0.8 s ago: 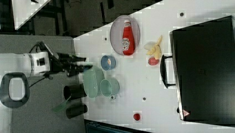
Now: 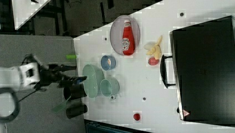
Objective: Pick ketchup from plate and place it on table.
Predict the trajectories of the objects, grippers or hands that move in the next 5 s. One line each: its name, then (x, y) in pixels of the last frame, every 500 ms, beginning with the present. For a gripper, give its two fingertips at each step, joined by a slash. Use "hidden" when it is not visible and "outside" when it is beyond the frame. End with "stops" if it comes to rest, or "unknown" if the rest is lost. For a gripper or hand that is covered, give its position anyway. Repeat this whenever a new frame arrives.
red ketchup bottle: (128, 40) (128, 40) (128, 40) (128, 40) (128, 40) (128, 39) (127, 39) (123, 40) (117, 43) (114, 51) (112, 59)
black robot gripper: (87, 78)/(77, 68) (106, 71)/(100, 65) (122, 63)/(120, 62) (128, 55)/(125, 54) (133, 48)/(131, 46) (133, 46)/(131, 44) (134, 44)/(132, 42) (129, 44)/(127, 43) (123, 48)/(121, 47) (120, 58)/(117, 56) (118, 67)/(115, 66)

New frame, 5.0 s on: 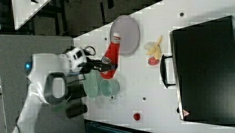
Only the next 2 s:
red ketchup bottle: (111, 58) (127, 67) (136, 72) stops
pinkish-red toy strawberry: (153, 61) (153, 61) (151, 61) (146, 60) (141, 60)
black robot gripper: (117, 66)/(114, 65) (132, 75)/(129, 73) (137, 77)/(134, 74) (128, 71)/(122, 67) (118, 66)/(110, 59)

